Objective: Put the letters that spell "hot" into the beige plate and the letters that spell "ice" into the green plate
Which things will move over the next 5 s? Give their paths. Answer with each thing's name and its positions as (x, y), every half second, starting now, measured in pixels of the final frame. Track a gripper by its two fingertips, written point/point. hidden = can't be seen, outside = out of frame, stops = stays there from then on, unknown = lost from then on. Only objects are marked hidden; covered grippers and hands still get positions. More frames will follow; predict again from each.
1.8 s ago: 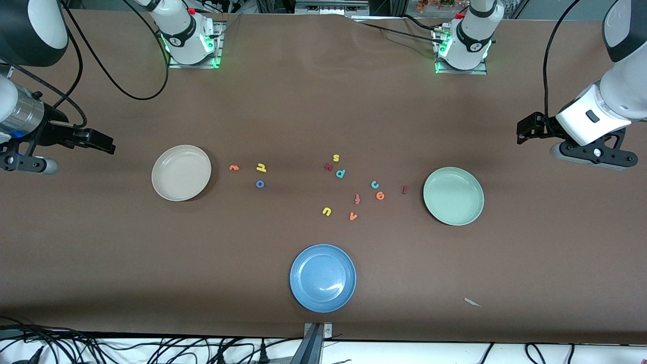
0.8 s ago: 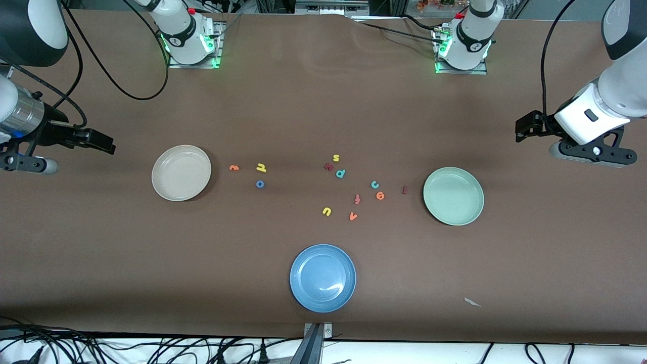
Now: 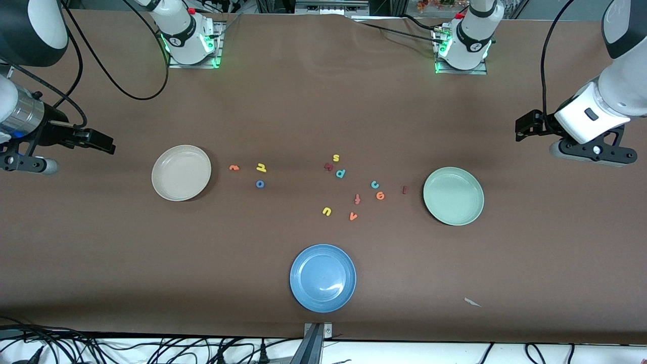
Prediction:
robot's left gripper: (519, 137)/(558, 143) (521, 136)/(560, 143) (517, 136)/(556, 142) (509, 137)/(548, 143) (508, 138)/(547, 144) (496, 141)/(534, 148) (436, 162)/(469, 174) (398, 179)/(425, 191) (393, 180)/(416, 191) (399, 184)/(412, 190) (400, 187)/(409, 192)
robot's right gripper: (77, 146)/(113, 151) (78, 146)/(114, 150) (80, 145)/(116, 150) (83, 145)/(118, 150) (87, 149)/(124, 152) (91, 155)/(127, 159) (91, 157)/(127, 160) (101, 157)/(136, 161) (175, 165)/(206, 173) (203, 174)/(231, 181) (217, 172)/(243, 178)

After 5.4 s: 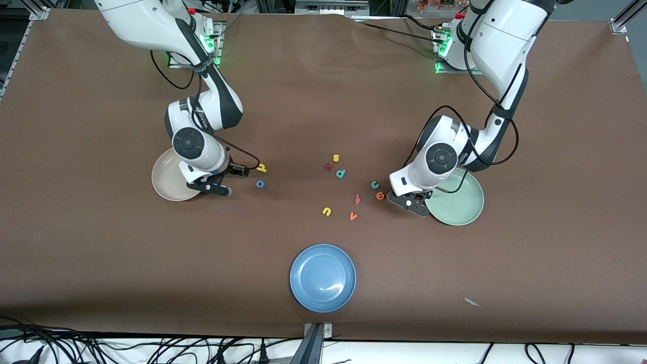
robot's left gripper: (404, 191)/(406, 192) (430, 194)/(433, 195) (450, 197)/(461, 201) (414, 190)/(441, 200) (376, 196)/(403, 200) (365, 199)/(390, 195) (372, 200)/(389, 197) (372, 195)/(381, 194) (374, 195)/(382, 194) (402, 198)/(411, 198) (434, 192)/(442, 192)
robot's right gripper: (221, 169)/(243, 174) (223, 167)/(244, 172) (225, 167)/(242, 171) (226, 167)/(242, 171) (226, 169)/(243, 173) (231, 171)/(241, 173) (235, 172)/(239, 173) (237, 173)/(237, 173) (236, 173)/(244, 175) (240, 168)/(256, 171) (241, 168)/(257, 170)

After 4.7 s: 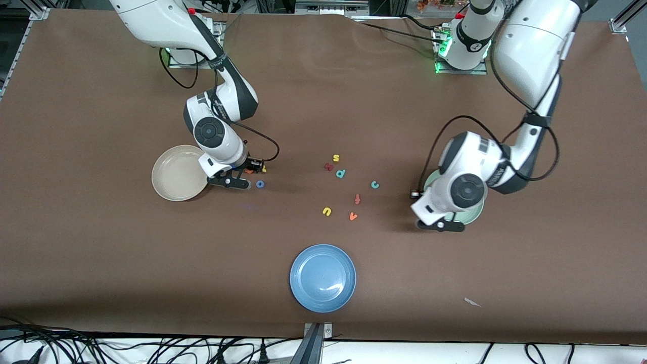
orange letter t: (249, 171) (249, 171) hidden hidden hidden hidden (249, 154) (249, 146) (249, 139) (249, 139) hidden
robot's left gripper: (421, 196)/(430, 196) (434, 190)/(442, 191) (433, 191)/(443, 192) (417, 189)/(442, 194) (391, 180)/(417, 190) (373, 177)/(397, 189) (366, 176)/(385, 188) (368, 181)/(379, 188) (375, 185)/(381, 189) (399, 196)/(407, 199) (426, 200)/(434, 203)

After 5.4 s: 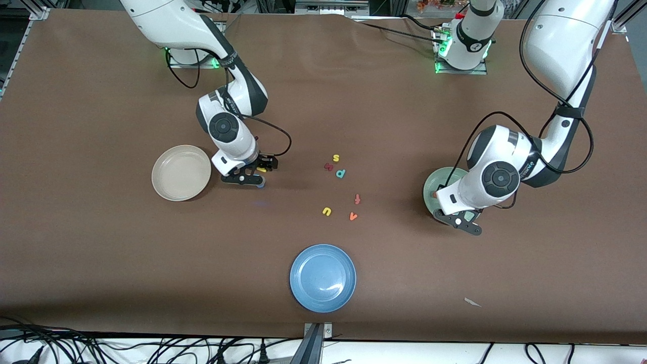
yellow letter h: (261, 168) (261, 168) (261, 168) (261, 168) (261, 168) (261, 168) (252, 169) (225, 171) (199, 173) (179, 175) (166, 181)
robot's left gripper: (447, 201)/(455, 204) (445, 192)/(452, 195) (446, 188)/(453, 192) (443, 186)/(463, 194) (457, 179)/(486, 191) (489, 170)/(526, 181) (527, 147)/(572, 154) (545, 129)/(592, 135) stops
robot's right gripper: (247, 167)/(271, 168) (252, 166)/(270, 167) (254, 167)/(268, 167) (256, 167)/(266, 168) (256, 167)/(267, 168) (257, 167)/(266, 168) (257, 168)/(265, 168) (256, 169)/(264, 169) (227, 170)/(236, 171) (161, 171)/(170, 171) (154, 172)/(169, 171)

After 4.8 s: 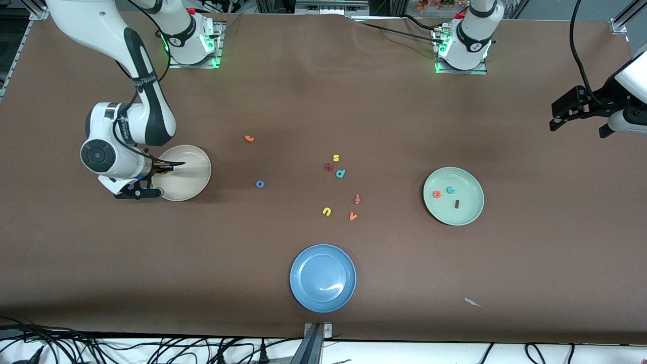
blue letter o: (260, 184) (260, 184) (260, 184) hidden (260, 184) (260, 184) (260, 184) (260, 184) hidden hidden (162, 183)
robot's left gripper: (552, 127)/(598, 133) (549, 126)/(594, 132) (538, 127)/(582, 134) (522, 125)/(564, 134) (512, 125)/(553, 134) stops
robot's right gripper: (157, 171)/(166, 170) (154, 175)/(179, 174) (197, 176)/(224, 180) (240, 178)/(265, 185) (246, 180)/(268, 186) (249, 181)/(267, 185) (253, 182)/(264, 185) (255, 182)/(262, 184) (244, 181)/(251, 183) (190, 171)/(198, 172) (173, 164)/(183, 164)

